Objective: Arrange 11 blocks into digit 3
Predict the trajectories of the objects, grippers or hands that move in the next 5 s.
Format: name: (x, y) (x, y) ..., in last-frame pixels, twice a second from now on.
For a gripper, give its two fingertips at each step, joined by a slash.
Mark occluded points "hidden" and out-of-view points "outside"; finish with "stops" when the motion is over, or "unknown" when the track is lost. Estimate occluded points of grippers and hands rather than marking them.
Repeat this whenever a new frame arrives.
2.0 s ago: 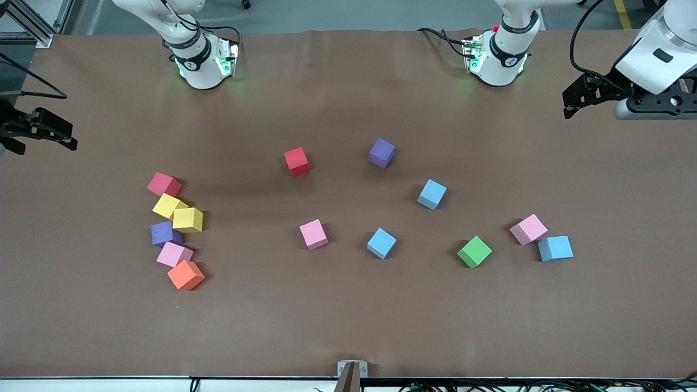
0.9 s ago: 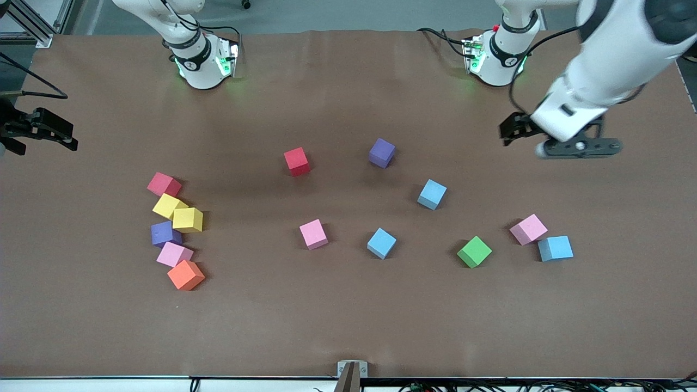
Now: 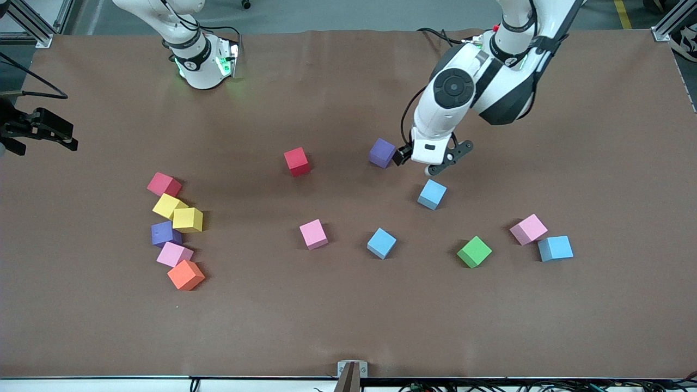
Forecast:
purple block: (382, 152) (382, 152) (381, 154) (380, 155) (380, 155) (382, 157) (372, 155) (366, 150) (363, 147) (360, 144) (358, 143)
robot's left gripper: (402, 161)/(427, 144) (390, 153)/(410, 134) (382, 155)/(398, 135) (378, 160)/(392, 139) (377, 161)/(391, 140) (376, 160)/(386, 148) (363, 154)/(377, 148) (358, 146)/(373, 145) (352, 144)/(367, 144) stops
robot's right gripper: (27, 151)/(75, 147) (42, 161)/(89, 155) (82, 182)/(126, 173) (121, 228)/(158, 211) (150, 257)/(180, 237) (165, 274)/(190, 251) (169, 277)/(192, 254) stops

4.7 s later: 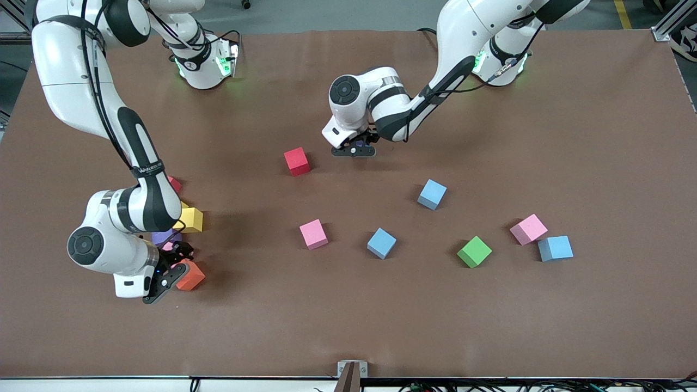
orange block: (186, 275) (190, 276) (193, 276) (201, 273) (234, 242) (279, 192) (311, 162) (319, 157) (327, 151) (333, 146) (336, 145)
robot's left gripper: (352, 144)/(367, 144) (351, 142)/(366, 142) (345, 142)/(371, 143) (344, 149)/(372, 147) (400, 171)/(432, 159) (462, 198)/(486, 177) (445, 203)/(458, 179) (437, 201)/(450, 178) (434, 204)/(448, 181) (431, 205)/(444, 182) (432, 204)/(439, 189)
robot's right gripper: (165, 280)/(189, 258) (169, 280)/(192, 258) (176, 279)/(191, 265) (187, 281)/(198, 265) (216, 256)/(224, 238) (274, 194)/(277, 177) (303, 170)/(305, 154) (320, 161)/(321, 145) (324, 157)/(324, 142) (329, 152)/(329, 138) (331, 152)/(331, 138)

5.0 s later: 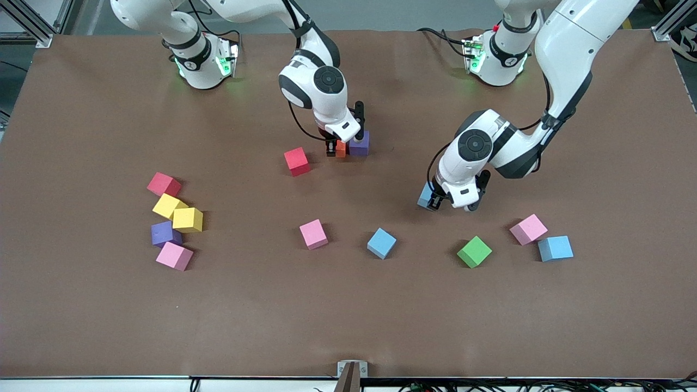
light blue block: (432, 194) (408, 181) (389, 169) (383, 158) (383, 153) (381, 150) (380, 146) stops
robot's left gripper: (431, 204)/(438, 189) (409, 193)/(412, 177) (389, 173)/(389, 158) (387, 165)/(386, 150) (386, 159)/(385, 144) (385, 155)/(384, 140) (383, 152)/(383, 137) (381, 150)/(381, 136) (379, 149)/(380, 135) (379, 149)/(379, 135) (379, 153)/(379, 129)
robot's right gripper: (331, 152)/(331, 138) (332, 153)/(333, 138) (333, 153)/(333, 138) (334, 153)/(334, 138) (334, 156)/(334, 132) (321, 153)/(321, 128) (283, 164)/(289, 135) (256, 188)/(268, 160) (252, 184)/(276, 164) (277, 181)/(303, 167) (285, 177)/(310, 164)

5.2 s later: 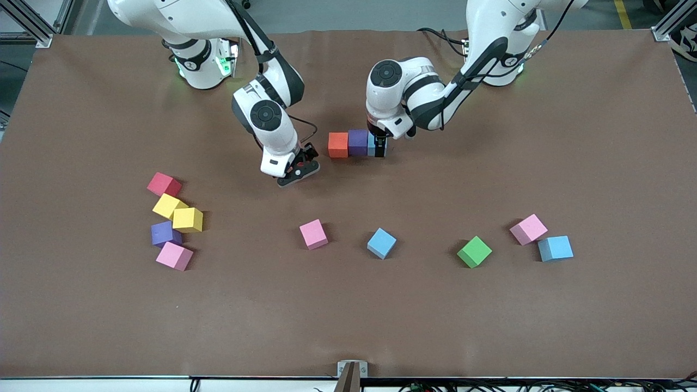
red block: (296, 161) (296, 161) (301, 158) (303, 156) (303, 156) (302, 163) (302, 169) (327, 173) (336, 169) (338, 164) (339, 162)
robot's left gripper: (378, 154)/(379, 129) (381, 150)/(381, 126) (392, 163)/(391, 137) (424, 205)/(427, 175) (461, 227)/(478, 198) (501, 222)/(535, 203) (532, 201)/(574, 189) (582, 153)/(631, 146) (594, 133)/(643, 128) (592, 131)/(641, 126) (588, 131)/(637, 126)
robot's right gripper: (285, 175)/(309, 163) (289, 171)/(313, 159) (296, 164)/(319, 151) (296, 163)/(317, 147) (294, 159)/(314, 144) (294, 161)/(308, 151) (294, 173)/(311, 166) (321, 174)/(338, 172) (327, 170)/(344, 169) (329, 166)/(346, 164) (331, 163)/(347, 162)

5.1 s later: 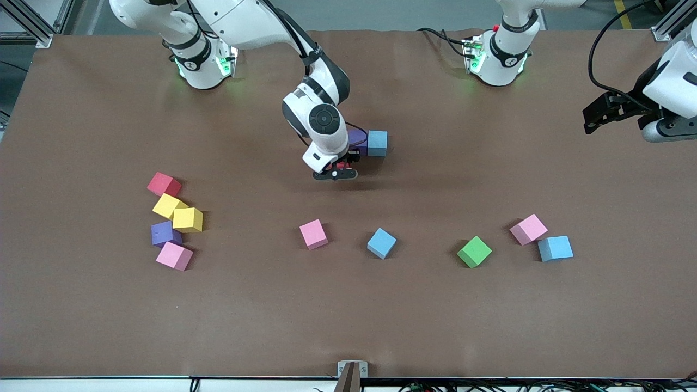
pink block: (174, 256) (174, 256) (174, 256) (174, 256) (174, 256) (174, 256) (174, 256) (174, 256) (184, 252) (206, 243) (260, 211)
robot's left gripper: (587, 131)/(636, 126) (582, 131)/(630, 128) (565, 163)/(611, 161) (538, 198)/(578, 195) (518, 226)/(554, 216) (496, 240)/(526, 226) (446, 244)/(471, 226) (404, 249)/(423, 227) (380, 254)/(394, 229) stops
robot's right gripper: (331, 163)/(347, 162) (323, 161)/(350, 161) (309, 163)/(339, 165) (237, 196)/(270, 197) (161, 225)/(192, 233) (148, 250)/(178, 259) (153, 256)/(181, 265) (159, 250)/(186, 258) (165, 252)/(182, 257) (186, 244)/(203, 247) (250, 204)/(267, 202)

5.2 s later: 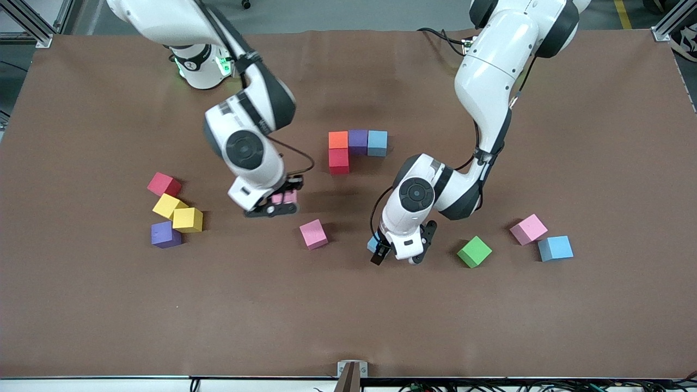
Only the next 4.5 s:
pink block: (284, 197) (311, 191) (333, 186) (336, 184) stops
light blue block: (381, 243) (381, 245) (381, 246) (388, 239) (394, 232) (397, 229) (394, 227) (391, 223) (386, 213) (382, 201)
robot's left gripper: (377, 258)/(389, 233) (377, 255)/(385, 239) (379, 257)/(385, 242) (389, 254)/(391, 236) (397, 243)/(398, 225) (397, 242)/(400, 224) (394, 239)/(395, 221) (390, 235)/(391, 217) (391, 225)/(390, 207) (384, 210)/(382, 194)
robot's right gripper: (273, 191)/(290, 190) (317, 176)/(333, 175) (322, 189)/(337, 188) (328, 186)/(343, 184) (329, 183)/(344, 181) (330, 182)/(345, 180) (329, 181)/(347, 179) (324, 185)/(352, 181) (290, 191)/(321, 186) (218, 218)/(249, 203)

